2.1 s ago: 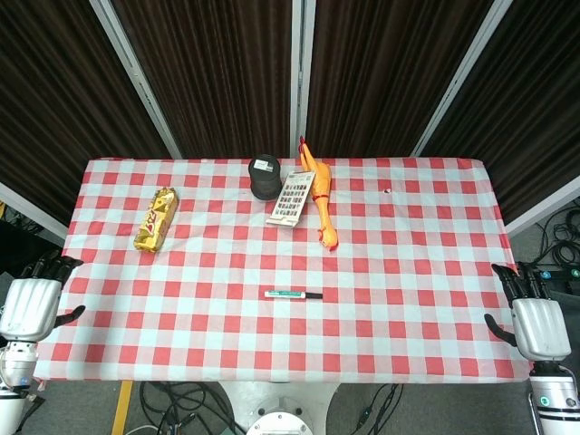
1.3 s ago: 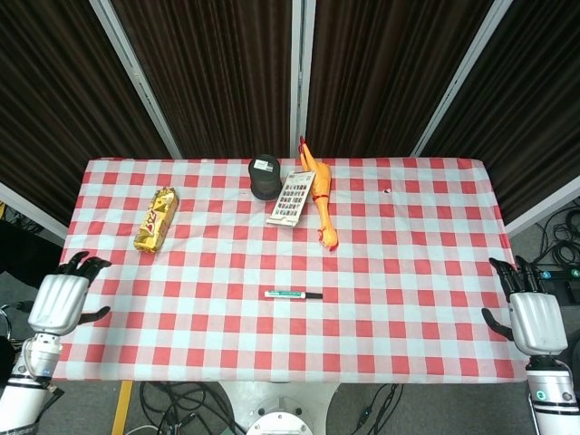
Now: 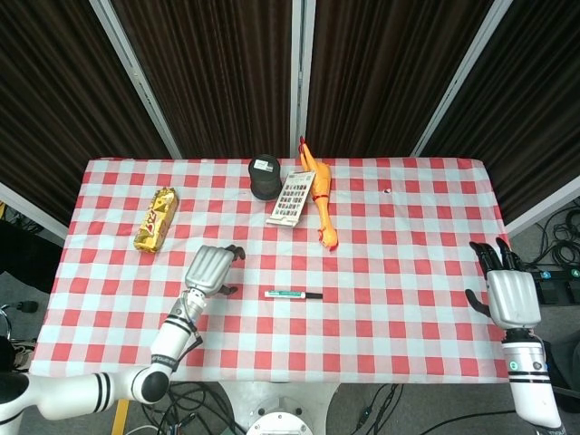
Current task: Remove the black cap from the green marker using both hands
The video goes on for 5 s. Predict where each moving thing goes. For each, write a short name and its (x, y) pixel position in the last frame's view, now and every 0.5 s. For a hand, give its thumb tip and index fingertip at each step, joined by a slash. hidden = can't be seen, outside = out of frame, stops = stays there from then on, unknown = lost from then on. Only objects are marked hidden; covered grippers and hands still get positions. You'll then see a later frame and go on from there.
green and white marker: (288, 295) (288, 295) (288, 295) (288, 295) (288, 294) (288, 293) (288, 293) (291, 284) (295, 270) (304, 266) (304, 265)
black marker cap: (314, 295) (314, 295) (314, 295) (314, 295) (314, 295) (314, 295) (314, 295) (318, 286) (323, 271) (333, 267) (334, 266)
left robot hand: (237, 288)/(244, 258) (253, 297)/(258, 271) (267, 303)/(269, 281) (275, 303)/(276, 285) (275, 300)/(275, 286) (272, 296)/(272, 287) (272, 296)/(272, 287) (274, 289)/(274, 279) (276, 275)/(276, 266) (285, 271)/(285, 261) (287, 269)/(286, 260)
right robot hand: (467, 290)/(470, 242) (467, 288)/(470, 240) (467, 285)/(471, 238) (470, 285)/(474, 238) (473, 286)/(478, 239) (473, 287)/(478, 240) (473, 286)/(478, 239) (462, 284)/(464, 239) (444, 281)/(441, 238) (380, 271)/(369, 233) (345, 275)/(333, 243)

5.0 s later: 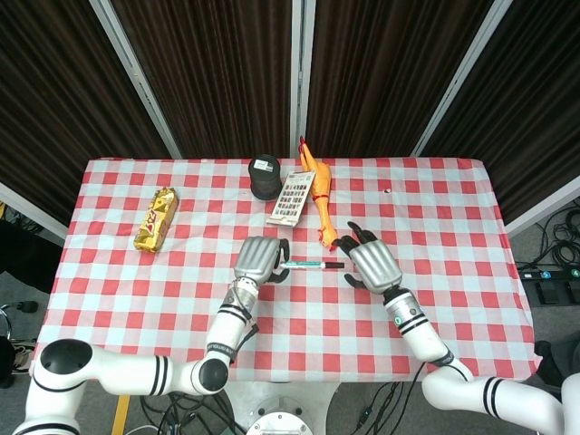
green and white marker: (304, 265) (304, 266) (303, 266) (302, 268) (302, 268) (302, 269) (300, 267) (292, 265) (284, 263) (278, 263) (262, 266)
black marker cap: (334, 266) (334, 266) (332, 267) (331, 268) (331, 269) (331, 267) (331, 263) (334, 265) (334, 270) (326, 273) (323, 273)
left robot hand: (287, 269)/(286, 260) (288, 271)/(286, 261) (286, 271)/(284, 262) (285, 272)/(283, 263) (285, 274)/(284, 264) (285, 275)/(284, 266) (281, 272)/(279, 263) (272, 270)/(271, 261) (265, 268)/(263, 259) (260, 268)/(257, 259) (243, 270)/(242, 261)
right robot hand: (345, 275)/(333, 243) (335, 274)/(325, 250) (332, 274)/(325, 256) (329, 274)/(323, 260) (327, 273)/(323, 264) (326, 271)/(324, 263) (328, 267)/(327, 260) (333, 268)/(331, 261) (337, 273)/(336, 266) (352, 274)/(352, 263) (403, 258)/(405, 239)

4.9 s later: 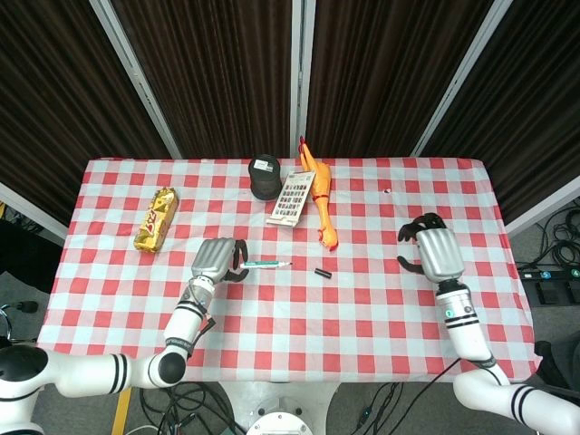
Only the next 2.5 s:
green and white marker: (266, 265) (246, 270) (241, 273) stops
left robot hand: (247, 269)/(246, 260) (227, 275)/(227, 266) (223, 276)/(223, 267) (219, 272)/(220, 255) (184, 264)/(184, 242) (115, 306)/(111, 282)
right robot hand: (398, 257)/(399, 239) (425, 258)/(429, 240) (423, 259)/(427, 240) (424, 260)/(428, 240) (436, 275)/(439, 249) (453, 318)/(461, 275)

